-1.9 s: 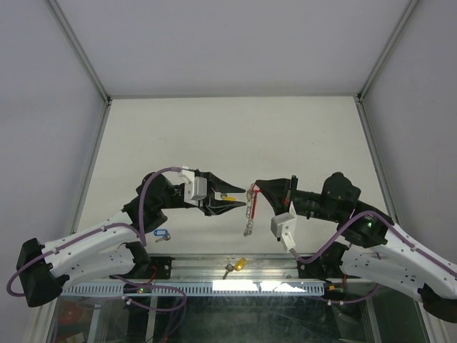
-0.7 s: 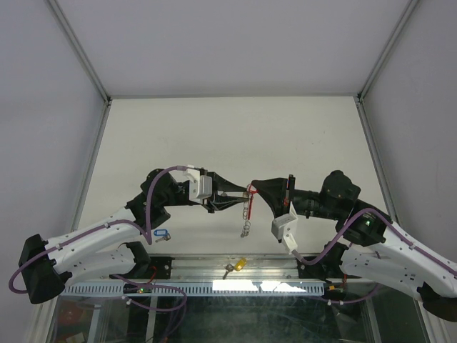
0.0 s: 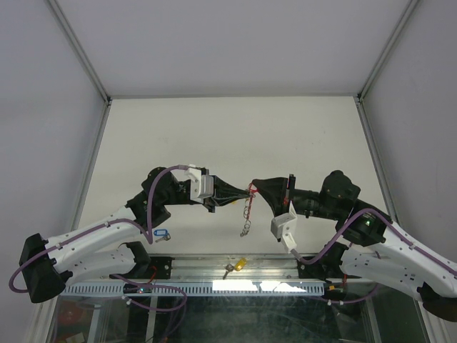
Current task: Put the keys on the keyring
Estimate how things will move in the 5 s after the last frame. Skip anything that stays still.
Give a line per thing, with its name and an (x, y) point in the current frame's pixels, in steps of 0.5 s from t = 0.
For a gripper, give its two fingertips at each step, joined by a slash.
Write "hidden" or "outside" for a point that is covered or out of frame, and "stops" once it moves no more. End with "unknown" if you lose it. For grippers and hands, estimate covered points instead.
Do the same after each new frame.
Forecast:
red-handled metal keyring holder: (248, 207) (248, 211) (246, 220) (244, 223) (244, 223) (244, 222) stops
robot's left gripper: (250, 194)/(250, 195) (247, 196)/(248, 197) (243, 213)/(243, 214) (240, 214)/(240, 215) (236, 208)/(239, 219) (237, 197)/(244, 216) (240, 198)/(246, 214) (243, 200)/(249, 213) (244, 199)/(250, 211) (247, 203)/(251, 215) (246, 204)/(250, 213)
robot's right gripper: (252, 183)/(252, 183) (253, 186)/(253, 186) (250, 203)/(250, 203) stops

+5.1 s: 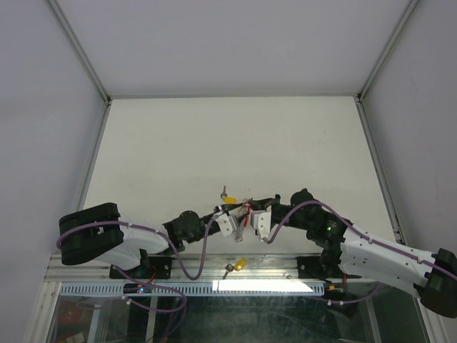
robot's left gripper: (246, 204)/(249, 212) (246, 204)/(248, 210) (246, 204)/(249, 210) (246, 205)/(249, 211) (247, 206)/(249, 211) (247, 206)/(250, 211) (250, 210)/(252, 216) (251, 210)/(253, 216) (251, 209)/(253, 214) (251, 210)/(253, 216) (241, 199)/(243, 204)
robot's right gripper: (247, 203)/(247, 203) (248, 203)/(248, 203) (251, 207)/(251, 207) (253, 210)/(253, 210) (253, 211)/(253, 211) (254, 211)/(254, 211) (255, 207)/(255, 207) (254, 205)/(254, 205) (253, 208)/(253, 208) (252, 211)/(252, 211) (267, 213)/(263, 210)

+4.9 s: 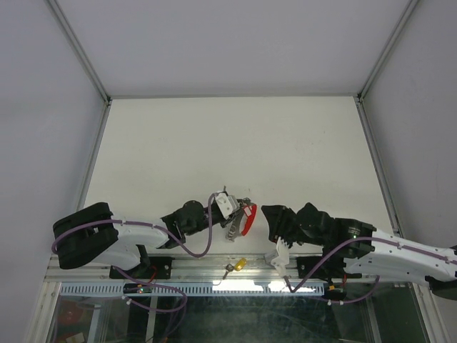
red-handled metal keyring holder: (242, 220) (237, 199) (231, 193) (232, 196) (232, 198) (233, 199) (232, 199) (235, 204) (240, 213) (242, 217) (242, 217)
robot's left gripper: (243, 201)/(245, 206) (234, 186)/(237, 191) (230, 184)/(233, 189) (231, 185)/(234, 190) (232, 186)/(235, 191) (234, 187)/(237, 192) (236, 187)/(239, 192) (243, 193)/(246, 198) (251, 201)/(253, 207) stops
robot's right gripper: (265, 212)/(262, 209) (259, 205)/(261, 197) (243, 187)/(249, 182) (235, 187)/(239, 184) (233, 184)/(236, 183) (233, 187)/(236, 186) (233, 188)/(236, 187) (247, 188)/(251, 187) (254, 193)/(257, 192) (254, 200)/(257, 200) (252, 204)/(255, 204)

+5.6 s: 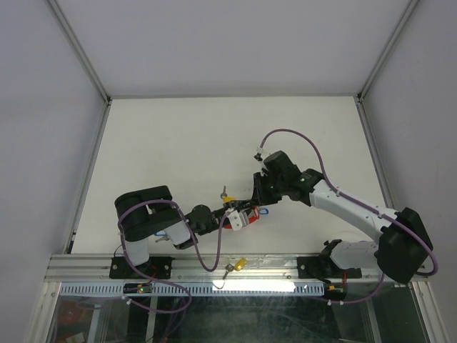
red-handled metal keyring holder: (242, 217) (242, 217) (246, 213) (250, 204) (252, 195) (254, 194) (255, 192) (257, 193) (258, 194) (255, 192) (252, 188)
robot's left gripper: (254, 201)/(256, 206) (254, 202)/(256, 207) (247, 191)/(255, 207) (241, 184)/(252, 199) (248, 189)/(259, 202) (256, 184)/(265, 194) (259, 185)/(264, 190) (261, 188)/(262, 189) (261, 190)/(262, 191) (260, 190)/(261, 191) (246, 190)/(253, 197)
robot's right gripper: (251, 204)/(253, 203) (252, 204)/(252, 204) (254, 198)/(254, 198) (261, 189)/(261, 189) (262, 183)/(262, 183) (263, 181)/(263, 181) (264, 181)/(264, 181) (264, 181)/(264, 181) (265, 185)/(265, 185) (264, 186)/(264, 186) (265, 181)/(265, 181)

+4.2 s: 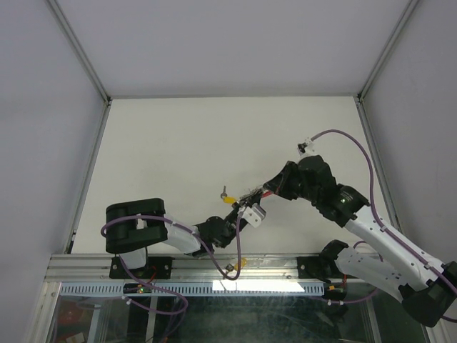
red-handled metal keyring holder: (257, 194) (254, 190) (254, 190) (255, 193) (255, 195) (256, 197) (256, 198) (261, 200) (265, 202) stops
robot's left gripper: (261, 190)/(262, 190) (257, 190)/(259, 191) (243, 192)/(251, 201) (247, 190)/(261, 211) (248, 181)/(265, 200) (253, 182)/(262, 192) (256, 184)/(263, 192) (251, 191)/(259, 205) (248, 198)/(253, 208) (257, 198)/(261, 208) (259, 194)/(263, 201)
robot's right gripper: (265, 185)/(265, 185) (264, 186)/(264, 186) (267, 180)/(267, 180) (265, 182)/(265, 182) (264, 184)/(264, 184) (263, 185)/(263, 185) (262, 186)/(262, 186) (267, 186)/(267, 186) (270, 190)/(270, 190) (268, 192)/(268, 192) (265, 195)/(265, 195)

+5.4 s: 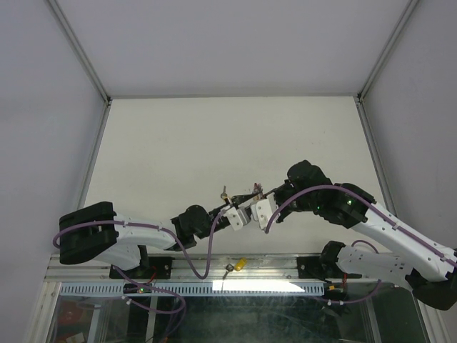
red-handled metal keyring holder: (261, 204) (263, 208) (261, 210) (254, 214) (251, 223) (252, 227) (251, 227) (251, 228) (251, 227) (254, 224) (261, 220)
robot's left gripper: (260, 193)/(263, 198) (262, 194)/(264, 198) (264, 199)/(264, 200) (254, 209)/(254, 210) (246, 210)/(246, 211) (248, 217)/(248, 218) (248, 218)/(248, 219) (249, 219)/(249, 220) (249, 219)/(249, 220) (250, 208)/(253, 217) (259, 199)/(262, 209)
robot's right gripper: (263, 197)/(263, 197) (262, 197)/(262, 197) (261, 200)/(261, 200) (256, 209)/(255, 204) (256, 211)/(255, 205) (251, 216)/(250, 210) (251, 220)/(250, 215) (250, 220)/(249, 217) (249, 219)/(249, 219) (260, 210)/(260, 210) (271, 206)/(271, 206)

